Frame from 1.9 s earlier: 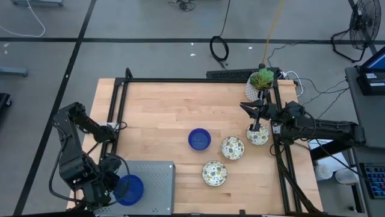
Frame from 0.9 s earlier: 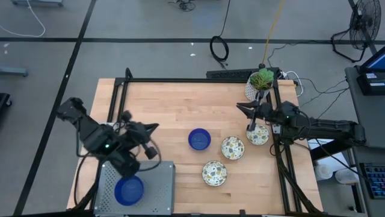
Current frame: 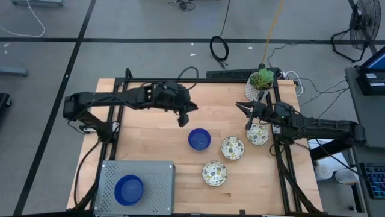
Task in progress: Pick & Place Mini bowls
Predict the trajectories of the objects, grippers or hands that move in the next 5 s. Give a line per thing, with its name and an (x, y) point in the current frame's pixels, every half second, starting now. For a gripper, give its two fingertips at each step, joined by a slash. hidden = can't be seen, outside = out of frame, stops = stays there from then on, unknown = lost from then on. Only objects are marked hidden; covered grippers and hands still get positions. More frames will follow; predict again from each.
blue plastic bowl: (199, 139) (199, 139) (199, 139) (199, 139) (201, 138) (210, 131) (216, 115) stops
robot's left gripper: (197, 107)/(198, 108) (194, 111)/(193, 118) (177, 105)/(177, 112) (174, 107)/(174, 113) stops
robot's right gripper: (236, 103)/(237, 102) (236, 104)/(237, 103) (224, 106)/(226, 100) (208, 128)/(211, 120) (208, 138)/(210, 130) (213, 121)/(216, 114) (218, 104)/(222, 97) (222, 113)/(227, 107) (221, 113)/(226, 108) (221, 113)/(225, 109) (221, 114)/(224, 111)

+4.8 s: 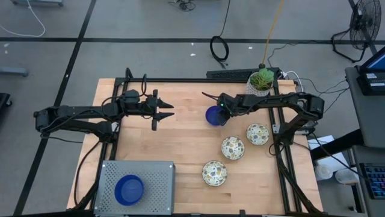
blue plastic bowl: (216, 116) (217, 117) (218, 119) (212, 115) (201, 106) (196, 91) (193, 90) (191, 88) (189, 88) (186, 91) (179, 94)
robot's left gripper: (174, 107)/(174, 113) (174, 107)/(174, 113) (174, 107)/(174, 113) (174, 107)/(174, 113) (176, 110)/(177, 115) (174, 96)/(177, 102) (177, 96)/(179, 101) (181, 89)/(184, 94) (177, 84)/(181, 89) (177, 84)/(180, 88) (174, 82)/(174, 82)
robot's right gripper: (221, 114)/(224, 111) (221, 114)/(224, 111) (223, 113)/(223, 112) (215, 106)/(215, 106) (206, 95)/(206, 95) (200, 84)/(200, 84) (197, 82)/(197, 82) (198, 81)/(198, 81) (196, 84)/(196, 84) (194, 88)/(194, 88) (194, 90)/(195, 88)

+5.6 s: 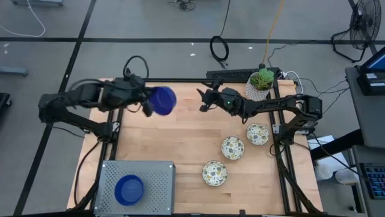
blue plastic bowl: (162, 101) (142, 132) (133, 159) (131, 173) (129, 184) (129, 191) (129, 191) (129, 191) (129, 191) (124, 191) (121, 192)
blue plastic bowl: (129, 190) (129, 190) (129, 190) (129, 190) (129, 190) (129, 190) (129, 190) (129, 190) (129, 190) (124, 191) (121, 191)
robot's left gripper: (158, 89)/(158, 89) (140, 120)/(140, 120) (135, 150)/(135, 150) (124, 173)/(124, 173) (122, 184)/(123, 185) (120, 182)/(120, 183) (120, 180)/(121, 181) (118, 178)/(121, 181) (131, 185)/(134, 189) (119, 193)/(122, 196) (118, 182)/(121, 185)

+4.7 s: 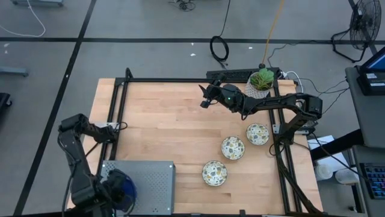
yellow patterned bowl: (257, 134) (257, 134) (257, 134) (257, 134) (257, 134) (257, 134) (257, 134) (259, 133) (260, 134) (261, 141) (261, 142)
robot's left gripper: (116, 189)/(120, 192) (132, 169)/(135, 173) (145, 136)/(148, 141) (156, 126)/(159, 130) (185, 183)/(185, 185) (199, 155)/(199, 155) (196, 145)/(196, 145) (195, 148)/(195, 149) stops
robot's right gripper: (199, 84)/(202, 79) (199, 87)/(202, 82) (207, 116)/(209, 110) (249, 125)/(253, 121) (259, 126)/(263, 123) (260, 131)/(265, 129) (262, 128)/(267, 127) (261, 129)/(266, 127) (255, 128)/(260, 126) (248, 128)/(252, 126) (251, 132)/(256, 130)

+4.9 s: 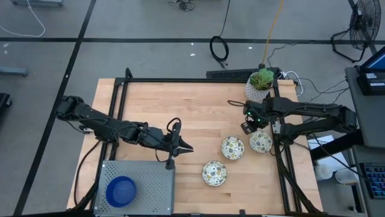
yellow patterned bowl: (260, 142) (262, 142) (262, 141) (256, 132) (243, 121) (240, 117) stops
robot's right gripper: (250, 130)/(255, 128) (252, 147)/(256, 144) (253, 147)/(257, 144) (251, 137)/(252, 137) (229, 125)/(229, 125) (232, 127)/(232, 127) (235, 125)/(235, 125) (234, 124)/(238, 120) (250, 116)/(256, 114) (247, 118)/(252, 115) (245, 119)/(250, 117)

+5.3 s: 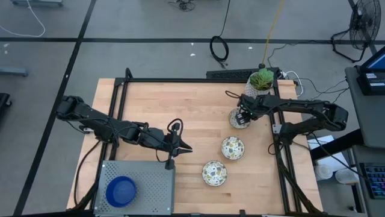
yellow patterned bowl: (239, 118) (237, 119) (233, 117) (225, 106) (214, 99) (207, 86) (203, 80) (202, 79) (200, 78) (193, 80) (185, 83)
robot's left gripper: (193, 149)/(193, 151) (193, 149)/(192, 151) (196, 147)/(196, 150) (200, 133)/(200, 135) (199, 132)/(200, 134) (190, 99)/(193, 102) (189, 81)/(196, 89) (190, 76)/(196, 83) (191, 75)/(192, 77) (187, 73)/(188, 74) (175, 77)/(175, 77)
robot's right gripper: (244, 118)/(250, 116) (245, 118)/(249, 116) (243, 114)/(243, 114) (233, 99)/(233, 99) (222, 92)/(222, 92) (215, 79)/(215, 79) (213, 74)/(213, 74) (211, 75)/(211, 75) (211, 76)/(211, 76) (206, 83)/(210, 78) (208, 83)/(215, 76)

